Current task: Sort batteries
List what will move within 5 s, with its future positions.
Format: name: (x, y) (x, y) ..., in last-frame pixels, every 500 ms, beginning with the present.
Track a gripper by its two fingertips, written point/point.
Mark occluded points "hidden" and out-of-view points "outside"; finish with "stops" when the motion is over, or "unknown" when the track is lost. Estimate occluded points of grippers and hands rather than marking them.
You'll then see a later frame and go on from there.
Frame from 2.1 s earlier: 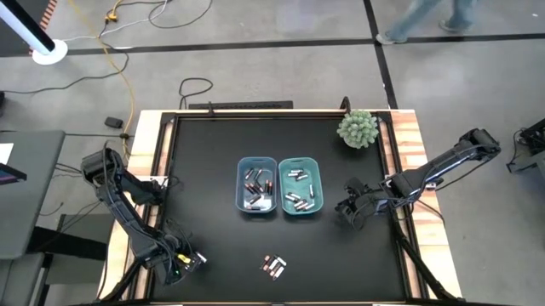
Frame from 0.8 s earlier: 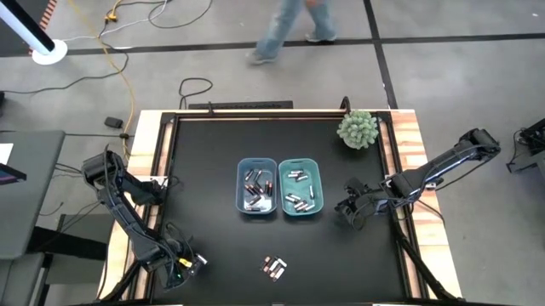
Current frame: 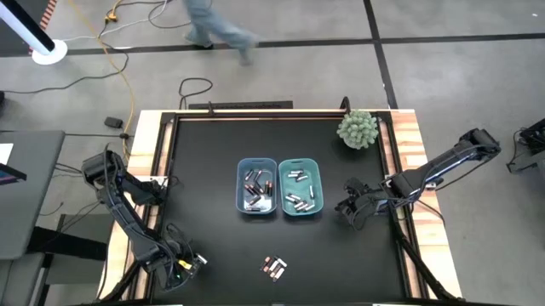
black and copper battery: hidden hidden hidden (223, 215) (245, 200) (262, 187) (264, 184) (264, 182) (264, 180) (263, 177) hidden
left gripper: (182, 264)/(186, 265) (182, 264)/(186, 265) (180, 255)/(184, 255) (209, 227)/(213, 226) (243, 201)/(246, 199) (260, 189)/(264, 186) (262, 186)/(266, 183) (262, 184)/(266, 180) (262, 183)/(266, 178) (261, 183)/(266, 176) (257, 185)/(263, 178)

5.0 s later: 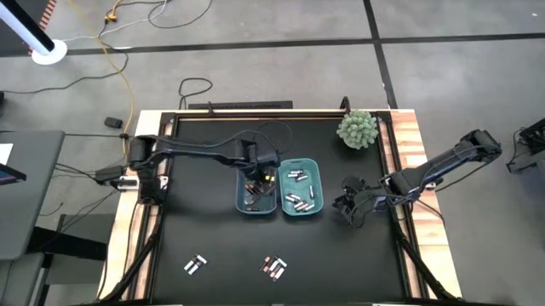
left gripper: (257, 185)/(263, 178) (234, 213)/(242, 208) (203, 254)/(212, 247) (193, 266)/(202, 259) (195, 265)/(203, 257) (196, 264)/(203, 256) (198, 262)/(203, 256) (198, 260)/(202, 256) (198, 258)/(202, 254) (199, 252)/(203, 249) (214, 235)/(217, 232)

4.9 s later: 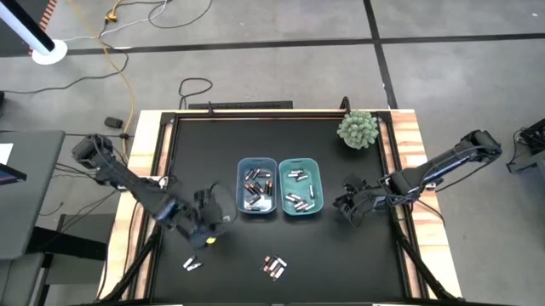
left gripper: (204, 243)/(207, 240) (255, 201)/(259, 200) (298, 196)/(302, 194) (299, 190)/(302, 188) (299, 189)/(302, 186) (297, 187)/(304, 183) (297, 184)/(305, 180) (280, 202)/(288, 199) (250, 224)/(257, 221) (212, 249)/(219, 244) (188, 264)/(196, 260)

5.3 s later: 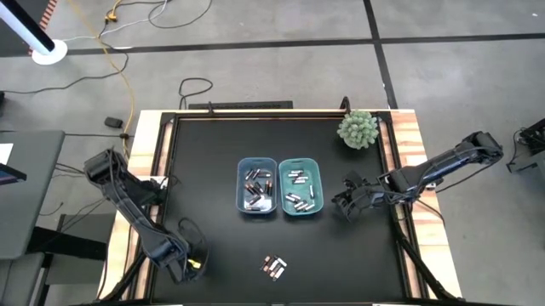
left gripper: (187, 265)/(195, 263) (187, 262)/(193, 265) (188, 261)/(193, 264) (204, 251)/(209, 253) (243, 228)/(247, 228) (281, 204)/(285, 204) (295, 196)/(299, 197) (302, 193)/(307, 194) (302, 191)/(309, 192) (291, 193)/(300, 194) (269, 221)/(278, 220)
right gripper: (330, 200)/(333, 202) (330, 200)/(333, 202) (330, 199)/(333, 202) (331, 201)/(333, 204) (331, 209)/(333, 212) (331, 218)/(334, 220) (335, 222)/(337, 225) (339, 226)/(341, 229) stops

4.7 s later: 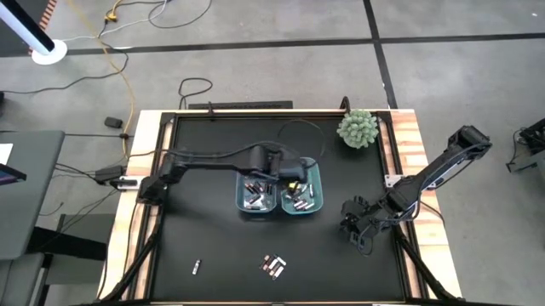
left gripper: (285, 195)/(294, 196) (259, 239)/(267, 236) (218, 265)/(227, 262) (202, 272)/(211, 271) (195, 272)/(205, 272) (193, 269)/(201, 270) (193, 267)/(199, 268) (194, 267)/(198, 268) (192, 258)/(196, 258) (230, 225)/(234, 224) (266, 205)/(270, 204)
right gripper: (339, 228)/(341, 230) (337, 229)/(340, 231) (336, 227)/(338, 230) (336, 227)/(338, 229) (336, 227)/(338, 229) (336, 227)/(338, 229) (334, 225)/(337, 227) (332, 223)/(335, 225) (330, 224)/(332, 226) (329, 224)/(331, 226) (331, 228)/(334, 230)

